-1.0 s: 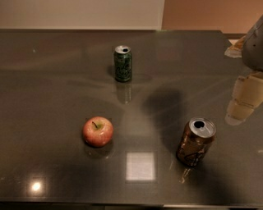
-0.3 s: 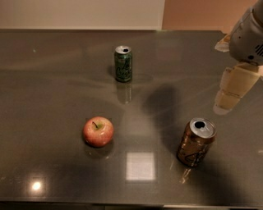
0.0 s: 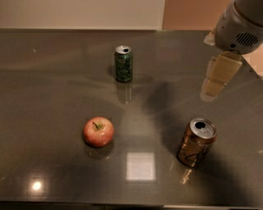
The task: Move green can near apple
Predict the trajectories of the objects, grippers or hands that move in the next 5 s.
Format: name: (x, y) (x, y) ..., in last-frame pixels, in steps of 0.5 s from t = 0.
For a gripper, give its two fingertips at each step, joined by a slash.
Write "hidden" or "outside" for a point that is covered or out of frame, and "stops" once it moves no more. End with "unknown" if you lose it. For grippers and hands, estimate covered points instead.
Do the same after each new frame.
green soda can: (123, 64) (123, 64) (123, 64) (123, 64) (123, 64) (123, 64) (123, 64) (122, 65) (122, 66) (125, 70) (127, 73)
robot gripper: (206, 99)/(205, 42) (187, 85)/(191, 36) (169, 78)/(177, 35) (154, 73)/(165, 36) (141, 71)/(152, 38) (131, 71)/(143, 40) (120, 73)/(133, 45) (120, 71)/(125, 55) (121, 71)/(124, 59) (124, 75)/(126, 63) (127, 79)/(128, 66)

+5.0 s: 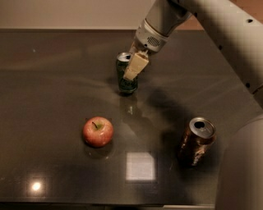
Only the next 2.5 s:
green soda can: (127, 73) (129, 83) (128, 91) (129, 97) (131, 103) (130, 106)
robot gripper: (127, 79)/(128, 66) (130, 89)/(129, 73) (131, 97)/(127, 80) (133, 104)/(127, 85) (137, 109)/(129, 90) (136, 113)/(127, 94)

